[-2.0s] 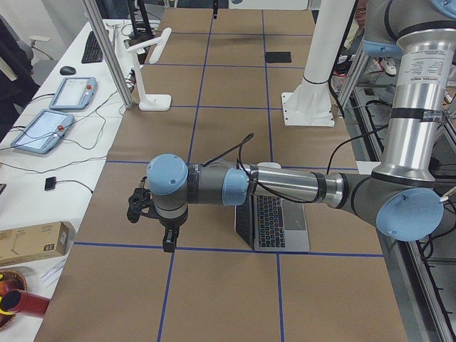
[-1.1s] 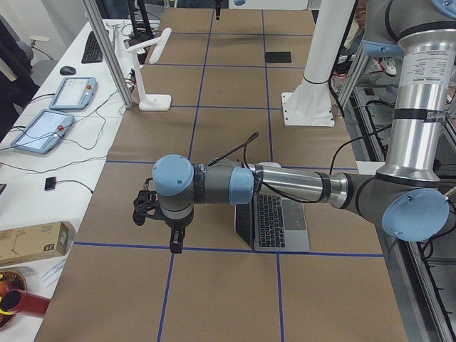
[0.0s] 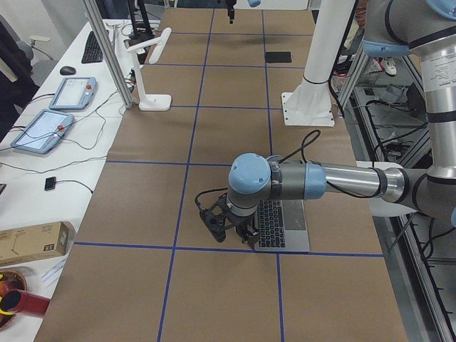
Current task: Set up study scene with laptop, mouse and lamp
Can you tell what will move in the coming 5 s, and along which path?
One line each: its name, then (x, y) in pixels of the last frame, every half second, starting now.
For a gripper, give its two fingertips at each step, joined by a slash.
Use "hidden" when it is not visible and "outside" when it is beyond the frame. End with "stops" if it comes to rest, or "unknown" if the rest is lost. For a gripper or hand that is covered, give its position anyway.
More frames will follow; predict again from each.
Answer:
robot's left gripper: (244, 240)/(227, 218) (256, 236)/(232, 219) (252, 231)/(226, 218) (246, 236)/(221, 224) (241, 233)/(216, 222) (236, 225)/(210, 217) (235, 217)/(209, 211) (241, 222)/(216, 217) (249, 228)/(223, 224) stops
robot's right gripper: (231, 24)/(230, 17) (236, 24)/(233, 17) (238, 24)/(236, 17) (240, 24)/(238, 17) (240, 24)/(238, 17) (241, 24)/(238, 17) (241, 24)/(239, 17) (243, 23)/(241, 17) (246, 22)/(244, 16) stops

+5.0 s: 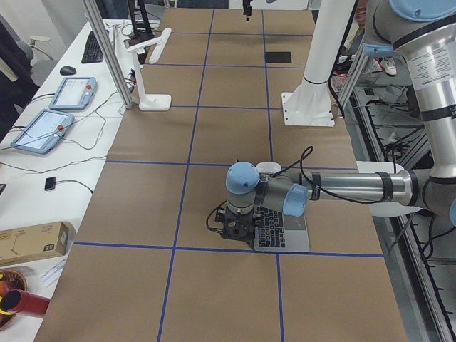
grey open laptop: (268, 214) (268, 214) (269, 213) (269, 212) (268, 210) (266, 203) (264, 197) (262, 193) (259, 188) (256, 186) (252, 185)
robot's left gripper: (251, 229)/(226, 225) (252, 230)/(228, 227) (247, 231)/(235, 229) (243, 230)/(240, 229) (244, 223)/(242, 223) (245, 210)/(243, 210) (238, 200)/(237, 200) (237, 192)/(235, 192) (234, 186)/(233, 186) (230, 176)/(229, 176) (229, 172)/(227, 172)

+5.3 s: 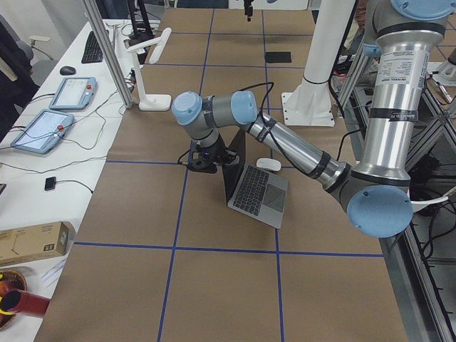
grey open laptop: (250, 184) (247, 183) (244, 180) (241, 175) (237, 171) (236, 158) (235, 145) (234, 132) (234, 127) (234, 122) (233, 119)
robot's left gripper: (226, 167)/(225, 166) (224, 161)/(222, 161) (220, 156)/(219, 156) (216, 152)/(215, 152) (212, 144)/(211, 144) (210, 134)/(209, 134) (210, 120)/(209, 120) (210, 102)/(209, 102) (210, 91)/(209, 91) stops

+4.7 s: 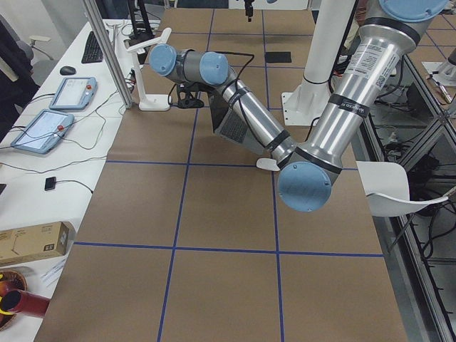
grey open laptop: (234, 120) (233, 118) (232, 116) (231, 114) (228, 116) (224, 118) (220, 121) (214, 129) (211, 135) (209, 139) (206, 142)
robot's left gripper: (211, 91)/(210, 91) (212, 89)/(210, 89) (211, 86)/(210, 86) (208, 85)/(207, 85) (206, 84)/(205, 84) (205, 87)/(204, 87) (201, 93)/(200, 93) (194, 100)/(193, 100) (189, 109)/(188, 108) (187, 116)/(186, 116) (185, 121)/(184, 121)

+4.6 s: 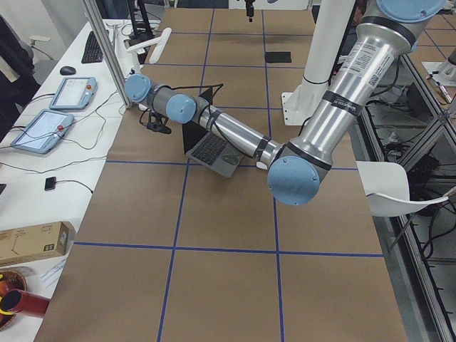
grey open laptop: (208, 140) (206, 142) (206, 144) (206, 146) (207, 147) (210, 144) (214, 139) (214, 134) (213, 128) (211, 125) (209, 121)
robot's left gripper: (187, 117)/(185, 117) (184, 122)/(183, 121) (183, 127)/(182, 127) (183, 134)/(182, 133) (185, 138)/(184, 138) (189, 135)/(188, 135) (191, 131)/(190, 130) (189, 129)/(188, 129) (189, 125)/(188, 124) (187, 123)/(186, 123) (186, 118)/(184, 118)

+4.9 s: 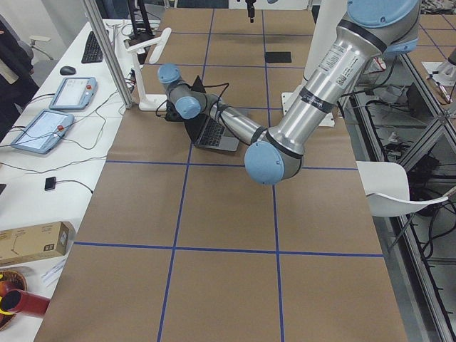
grey open laptop: (209, 122) (208, 119) (207, 116) (206, 113) (204, 112) stops
robot's left gripper: (186, 120)/(185, 120) (185, 113)/(184, 113) (187, 111)/(185, 111) (185, 109)/(184, 109) (184, 108)/(182, 108) (182, 106)/(181, 106) (185, 104)/(184, 104) (189, 104)/(188, 104) (190, 104)/(189, 104) (191, 105)/(186, 104) (194, 104)/(177, 102)

